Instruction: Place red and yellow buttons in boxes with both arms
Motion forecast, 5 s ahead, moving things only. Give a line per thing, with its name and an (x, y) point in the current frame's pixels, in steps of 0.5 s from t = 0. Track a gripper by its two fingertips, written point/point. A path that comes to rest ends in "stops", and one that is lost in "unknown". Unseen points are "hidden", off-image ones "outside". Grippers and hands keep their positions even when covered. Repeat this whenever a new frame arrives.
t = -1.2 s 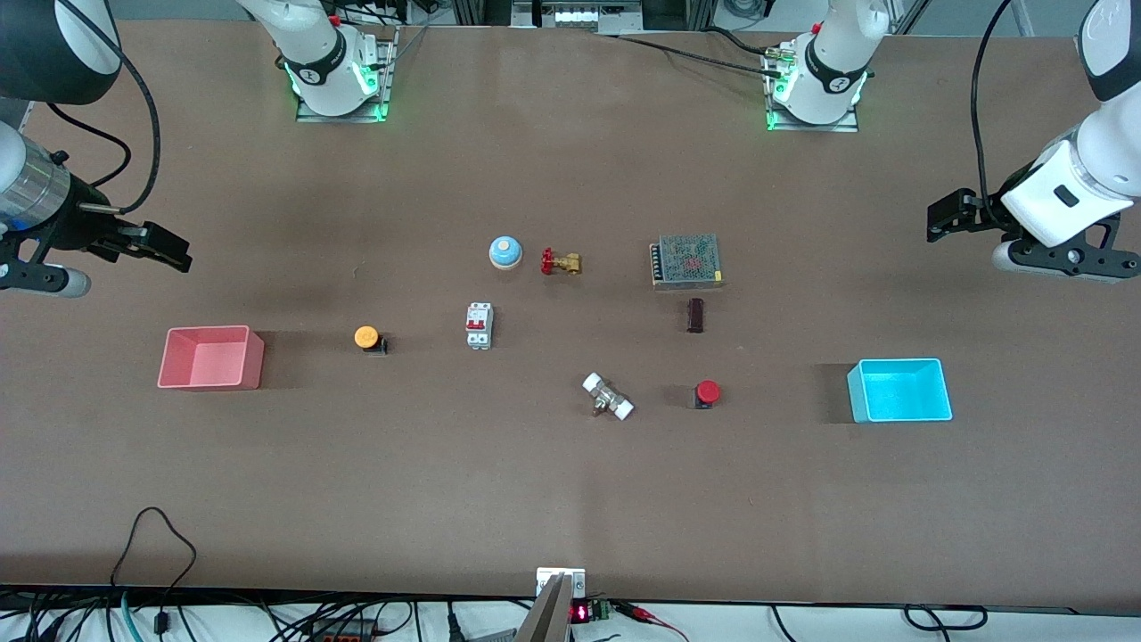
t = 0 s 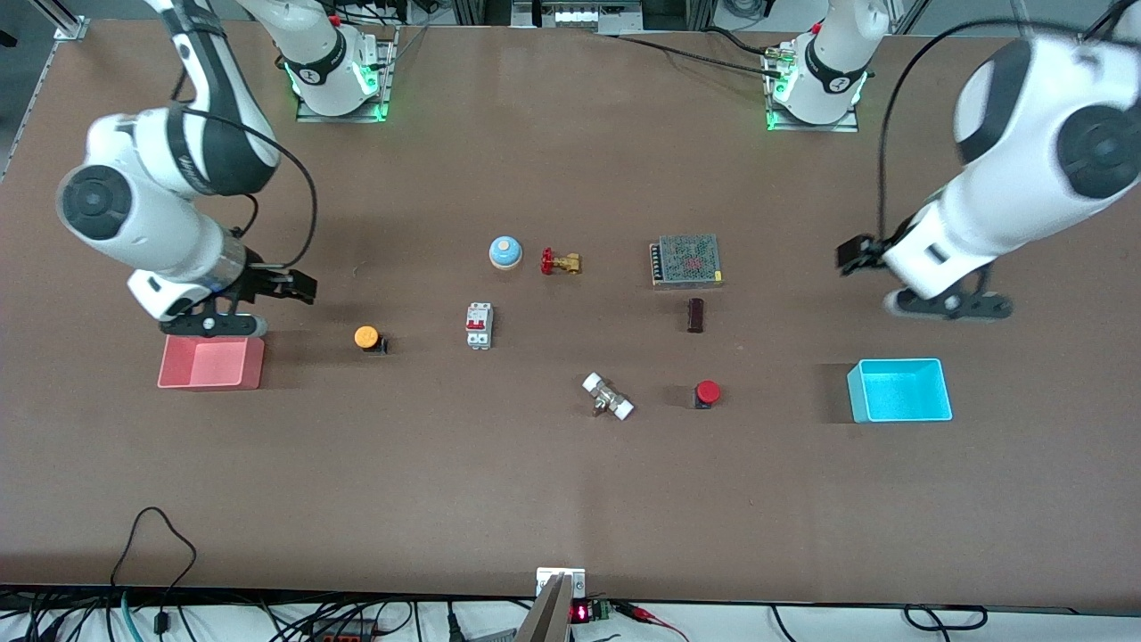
yellow button: (371, 339) (371, 339) (371, 339) (371, 339) (371, 339) (373, 338) (370, 337) (279, 334) (187, 330) (197, 350) (216, 362)
red button: (706, 394) (706, 394) (706, 394) hidden hidden hidden hidden hidden (888, 385) stops
robot's left gripper: (845, 269)/(908, 273) (744, 364)/(800, 367) (693, 407)/(744, 409) (678, 402)/(726, 401) (689, 402)/(711, 402) (713, 415)/(733, 414) (835, 403)/(858, 403) (900, 381)/(921, 380) (881, 393)/(900, 392) stops
robot's right gripper: (254, 298)/(308, 299) (311, 313)/(360, 315) (327, 333)/(374, 336) (334, 338)/(381, 339) (342, 342)/(389, 339) (356, 348)/(388, 344) (360, 353)/(381, 351) (273, 347)/(297, 345) (167, 344)/(192, 341) (189, 376)/(212, 373) (206, 378)/(228, 374)

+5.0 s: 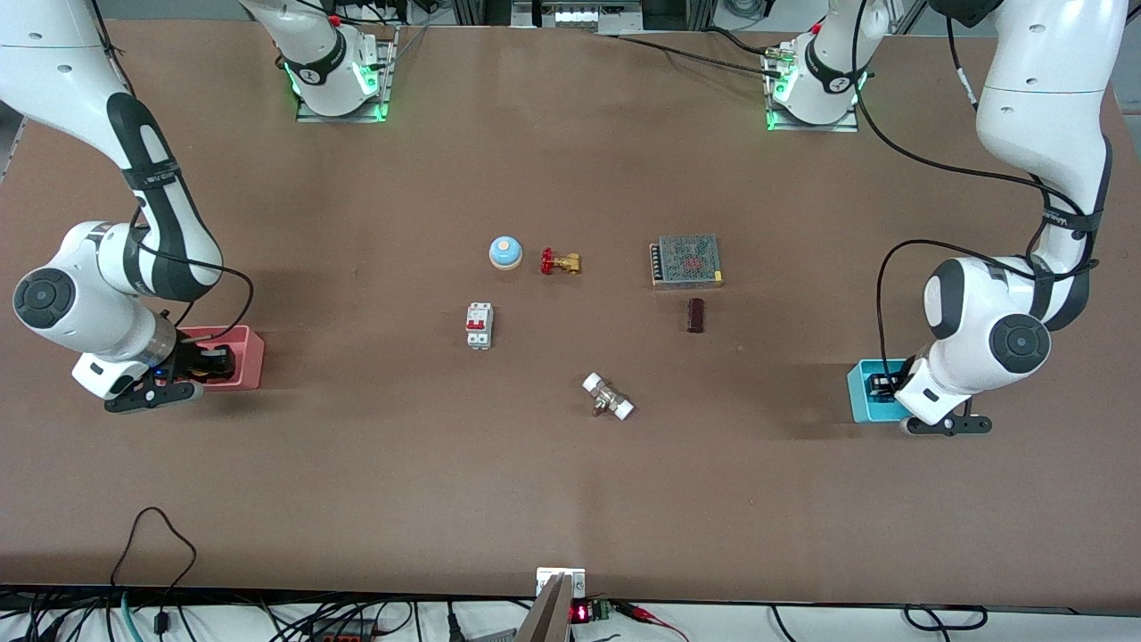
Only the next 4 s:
robot's left gripper: (874, 391)/(901, 390) (876, 392)/(926, 391) (894, 365)/(953, 366) (914, 297)/(985, 307) (965, 299)/(1045, 307) (968, 268)/(1043, 273) (952, 226)/(1023, 233) (945, 226)/(1016, 234) (942, 226)/(1014, 234)
robot's right gripper: (205, 378)/(227, 374) (208, 376)/(229, 372) (199, 377)/(236, 370) (177, 378)/(228, 369) (129, 315)/(192, 307) (138, 247)/(208, 246) stops

